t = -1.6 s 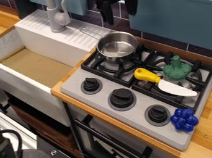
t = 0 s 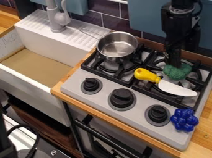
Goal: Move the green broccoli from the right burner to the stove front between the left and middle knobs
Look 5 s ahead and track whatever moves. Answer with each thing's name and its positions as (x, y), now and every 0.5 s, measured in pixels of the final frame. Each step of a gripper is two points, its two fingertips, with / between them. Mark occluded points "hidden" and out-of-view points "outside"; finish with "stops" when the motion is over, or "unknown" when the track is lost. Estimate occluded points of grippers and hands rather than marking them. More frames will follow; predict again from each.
green toy broccoli: (177, 69) (177, 69) (177, 68) (174, 59) (170, 43) (147, 50) (125, 57) (102, 64) (105, 74) (107, 79) (108, 83)
black robot gripper: (177, 67)/(190, 51) (178, 71)/(186, 58) (178, 70)/(183, 62) (175, 60)/(179, 54) (170, 43)/(175, 39) (146, 50)/(152, 46) (122, 58)/(130, 53) (98, 65)/(107, 60) (100, 76)/(111, 70) (103, 82)/(118, 72) (107, 80)/(129, 66)

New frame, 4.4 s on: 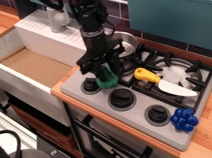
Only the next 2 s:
green toy broccoli: (107, 78) (108, 83) stops
black robot gripper: (103, 81)/(116, 73) (105, 82)/(127, 68) (114, 71)/(137, 58) (123, 60)/(146, 48) (129, 54)/(152, 42)

